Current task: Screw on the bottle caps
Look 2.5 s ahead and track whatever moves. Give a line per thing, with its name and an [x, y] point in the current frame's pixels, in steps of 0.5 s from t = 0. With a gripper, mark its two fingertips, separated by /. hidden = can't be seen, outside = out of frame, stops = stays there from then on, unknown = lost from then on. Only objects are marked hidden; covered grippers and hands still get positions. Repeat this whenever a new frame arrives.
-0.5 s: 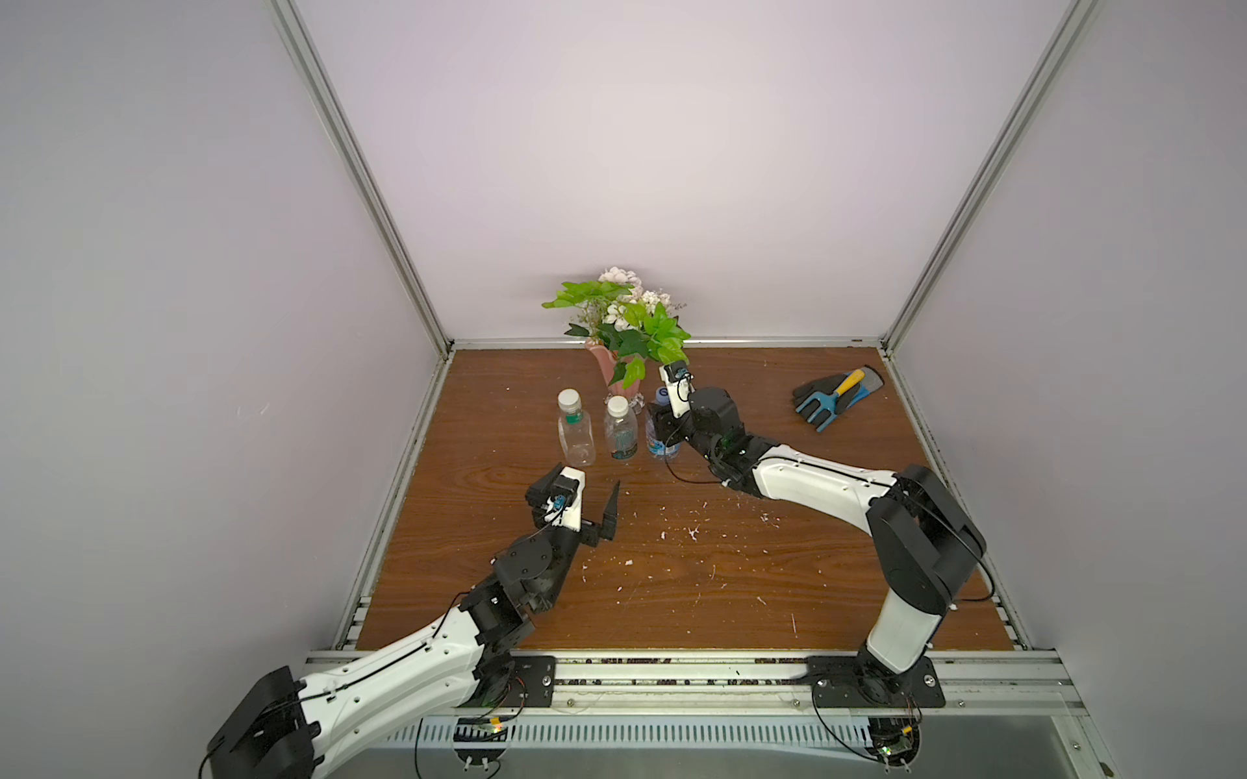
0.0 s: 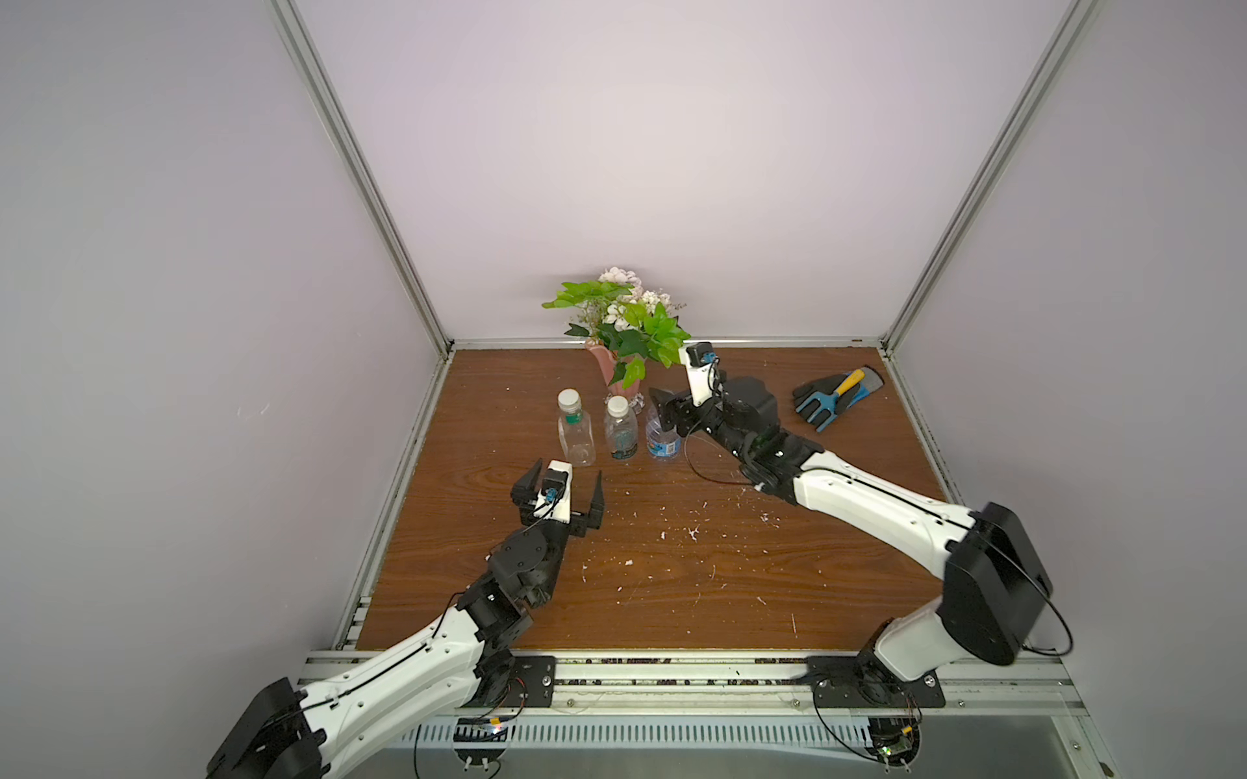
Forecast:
robot's left gripper: [545, 460]/[598, 471] [490, 468]/[543, 462] [479, 475]/[529, 467] [486, 460]/[534, 456] [486, 450]/[533, 445] [486, 451]/[533, 446]
robot's right gripper: [651, 390]/[688, 373] [757, 423]/[808, 412] [812, 464]/[863, 466] [815, 456]/[863, 459] stops

